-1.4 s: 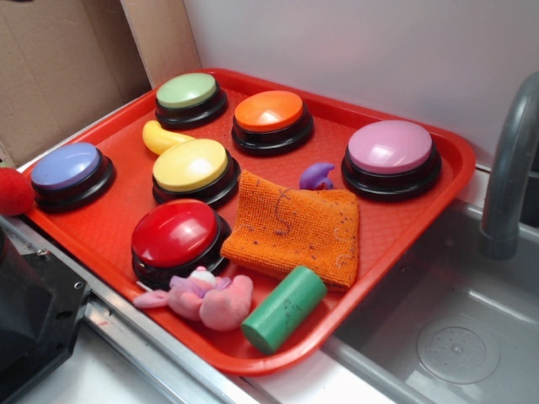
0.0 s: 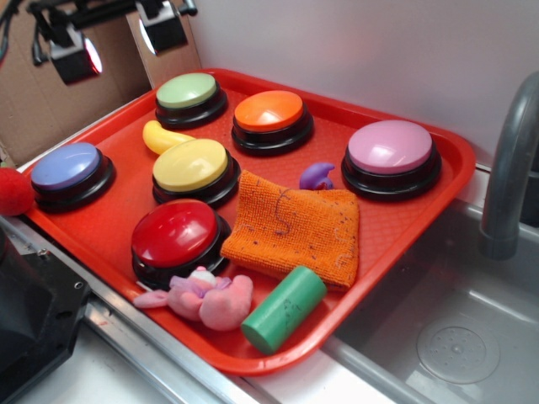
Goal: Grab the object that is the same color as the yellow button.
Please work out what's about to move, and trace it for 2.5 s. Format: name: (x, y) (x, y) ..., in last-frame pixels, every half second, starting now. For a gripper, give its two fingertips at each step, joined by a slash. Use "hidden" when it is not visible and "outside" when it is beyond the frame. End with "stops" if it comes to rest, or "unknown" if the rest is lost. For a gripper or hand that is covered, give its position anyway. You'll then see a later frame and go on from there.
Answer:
robot's right gripper: (99, 77)/(166, 52) (130, 117)/(183, 89) (145, 149)/(193, 122) (149, 164)/(196, 137) (158, 163)/(192, 145) (146, 134)/(180, 118)

